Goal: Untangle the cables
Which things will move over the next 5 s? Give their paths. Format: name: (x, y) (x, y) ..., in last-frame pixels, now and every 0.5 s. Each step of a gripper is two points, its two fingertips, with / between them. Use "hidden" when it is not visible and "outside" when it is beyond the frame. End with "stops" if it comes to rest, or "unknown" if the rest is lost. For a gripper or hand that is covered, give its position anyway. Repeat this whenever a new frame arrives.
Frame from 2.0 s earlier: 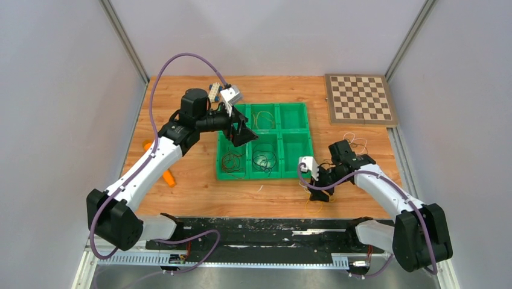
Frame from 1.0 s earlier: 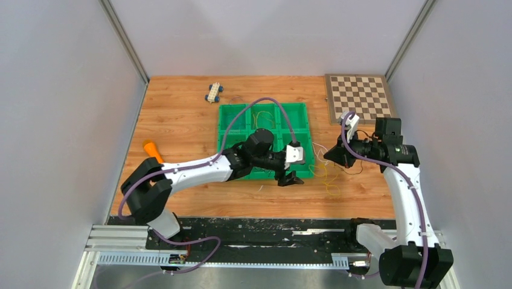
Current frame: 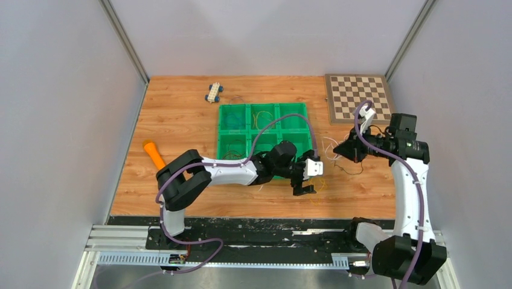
yellow cable: (318, 186) (314, 191) (317, 139) (285, 126) (263, 121) (263, 121) (263, 121) hidden hidden hidden hidden
white cable: (333, 149) (342, 148) (342, 154) (343, 155) (343, 154) (340, 144) (339, 138) (338, 138) (332, 135) stops
thin dark brown cable: (349, 162) (350, 160) (350, 161) (351, 162) (351, 162) (349, 157) (347, 154) (344, 157) (336, 159) stops
robot's left gripper: (317, 170)/(316, 192) (313, 192)/(313, 194) (308, 135)/(308, 135) (267, 109)/(267, 109) (260, 116)/(264, 122) (266, 92)/(273, 110) (324, 136)/(328, 152) (331, 134)/(331, 134) (330, 121)/(330, 121) (325, 125)/(325, 125) (323, 125)/(323, 125)
robot's right gripper: (333, 150)/(334, 149) (343, 149)/(343, 149) (343, 156)/(343, 156) (345, 157)/(346, 157) (347, 157)/(348, 157) (343, 140)/(343, 139) (331, 132)/(331, 131) (338, 130)/(345, 124) (338, 163)/(351, 158) (345, 164)/(354, 160) (354, 162)/(357, 161)

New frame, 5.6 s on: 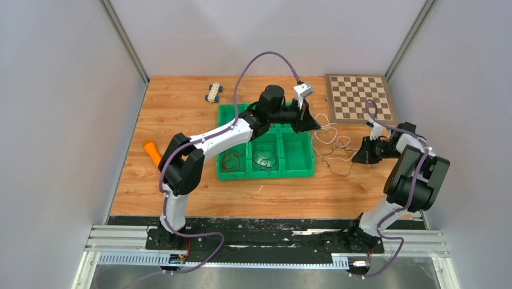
white cable: (330, 139) (329, 146) (321, 165) (317, 173) (295, 195) (290, 205) (284, 204) (278, 204) stops
thin dark brown cable: (338, 158) (328, 152) (326, 156) (326, 161) (367, 131) (355, 119) (328, 103) (302, 87) (292, 109) (290, 121) (289, 123)
robot's left gripper: (321, 128)/(321, 128) (328, 136)/(328, 136) (326, 145)/(327, 154) (325, 161)/(325, 161) (283, 191)/(283, 191) (264, 196)/(259, 213) (244, 140)/(252, 159) (216, 113)/(231, 127) (215, 113)/(230, 127) (214, 114)/(229, 128) (218, 121)/(230, 138)
robot's right gripper: (353, 159)/(353, 159) (351, 134)/(351, 133) (340, 139)/(340, 138) (343, 137)/(343, 137) (392, 101)/(392, 100) (379, 93)/(380, 93) (320, 78)/(320, 78) (303, 71)/(303, 71) (296, 100)/(297, 99) (295, 121)/(296, 120) (287, 125)/(292, 119)

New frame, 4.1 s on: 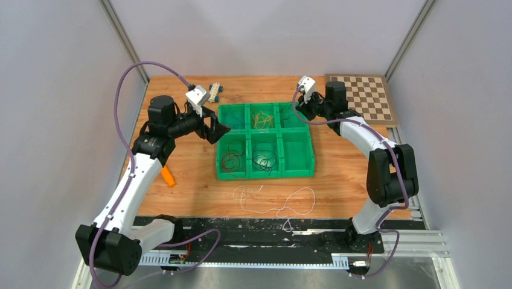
white cable: (276, 204) (276, 204) (276, 204) (276, 204) (281, 206) (302, 185) (329, 122) (312, 114) (312, 131) stops
robot's left gripper: (215, 113)/(229, 127) (213, 115)/(228, 129) (226, 129)/(234, 147) (269, 190)/(262, 210) (283, 205)/(278, 221) (288, 202)/(288, 202) (317, 105)/(317, 105) (314, 106)/(314, 106) (317, 122)/(317, 122) (311, 116)/(311, 116) (318, 115)/(318, 115)
robot's right gripper: (297, 107)/(297, 107) (292, 120)/(293, 120) (291, 125)/(300, 115) (318, 126)/(335, 111) (335, 138)/(353, 127) (341, 139)/(360, 128) (349, 132)/(368, 124) (348, 133)/(366, 125) (347, 135)/(364, 129) stops

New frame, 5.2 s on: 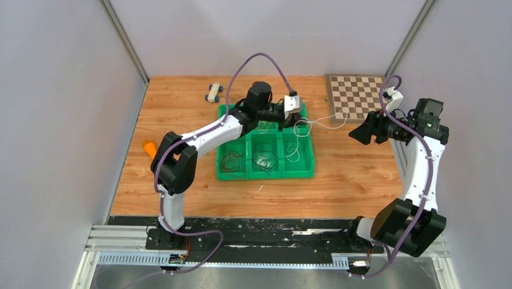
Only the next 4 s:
white cable: (309, 133) (299, 145) (294, 153) (294, 148) (296, 144) (297, 147) (298, 151) stops
robot's left gripper: (308, 124)/(308, 124) (287, 147)/(287, 147) (286, 143)/(286, 143) (288, 137)/(288, 137) (291, 138)/(291, 138) (289, 139)/(291, 140) (283, 135)/(291, 140) (269, 122)/(282, 133) (179, 90)/(198, 92)
robot's right gripper: (350, 134)/(361, 130) (331, 142)/(336, 139) (320, 154)/(328, 151) (307, 153)/(307, 153) (296, 161)/(296, 160) (296, 163)/(299, 150) (309, 162)/(321, 140) (317, 151)/(330, 138) (329, 122)/(347, 116)

